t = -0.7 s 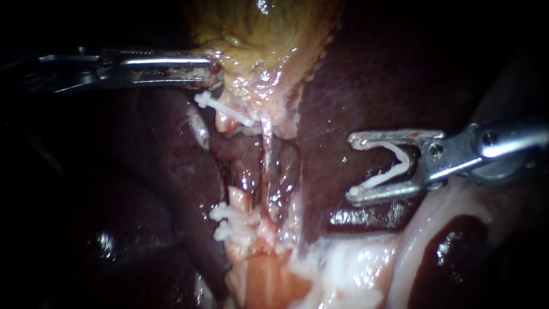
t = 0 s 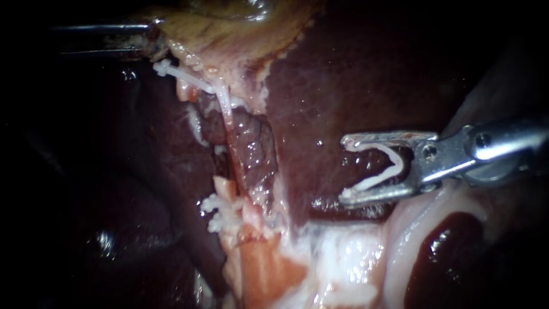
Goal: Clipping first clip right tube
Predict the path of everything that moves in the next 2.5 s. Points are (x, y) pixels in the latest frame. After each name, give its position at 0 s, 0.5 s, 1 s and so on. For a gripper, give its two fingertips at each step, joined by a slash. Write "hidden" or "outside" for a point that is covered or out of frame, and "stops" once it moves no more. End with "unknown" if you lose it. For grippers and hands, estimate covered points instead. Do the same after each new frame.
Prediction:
white surgical clip: (377, 168) (305, 188) (279, 210) (254, 232) (244, 236) (246, 226)
left gripper: (162, 33)/(160, 52) (166, 35)/(164, 55) (168, 37)/(166, 57) stops
right gripper: (342, 141)/(341, 200) (274, 164)/(268, 220) (244, 190)/(244, 244) (214, 217)/(220, 269) (203, 227)/(210, 268) (205, 225)/(210, 249)

